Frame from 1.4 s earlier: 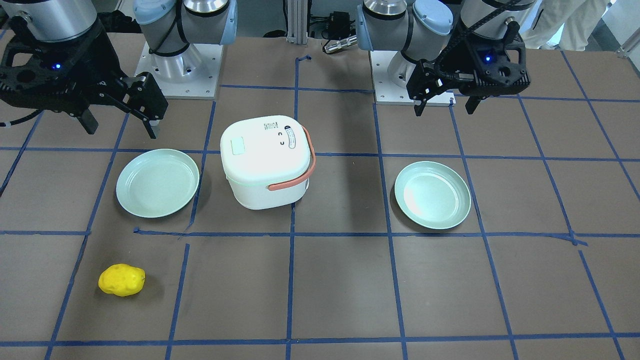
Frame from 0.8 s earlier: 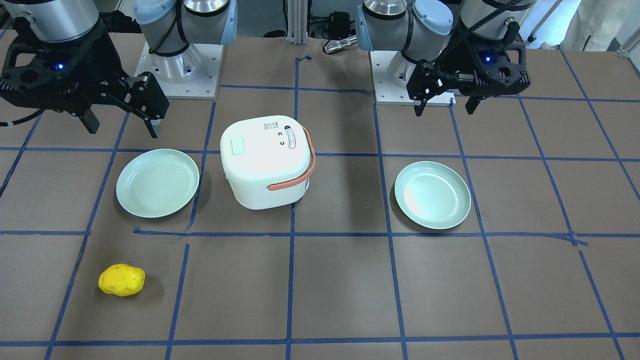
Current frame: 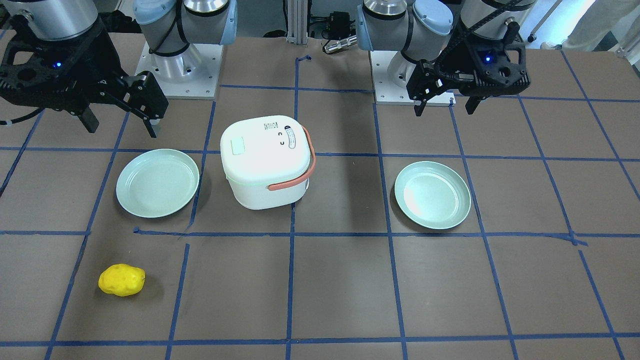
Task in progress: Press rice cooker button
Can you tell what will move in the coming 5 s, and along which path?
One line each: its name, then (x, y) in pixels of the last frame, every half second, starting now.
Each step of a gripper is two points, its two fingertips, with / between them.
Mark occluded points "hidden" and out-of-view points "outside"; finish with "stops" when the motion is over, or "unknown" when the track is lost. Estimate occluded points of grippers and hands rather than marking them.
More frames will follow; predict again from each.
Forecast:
white rice cooker lid: (265, 149) (265, 149) (265, 149) (265, 149) (265, 149) (265, 148) (265, 148) (266, 146) (284, 130) (300, 116) (300, 116)
robot's right gripper: (150, 134)/(92, 128) (150, 147)/(93, 142) (148, 149)/(115, 147) (180, 141)/(180, 141) (217, 140)/(217, 140) (230, 145)/(230, 145) (233, 147)/(233, 147) (232, 148)/(222, 148) (219, 146)/(174, 144) (170, 142)/(115, 136) (152, 139)/(95, 133)

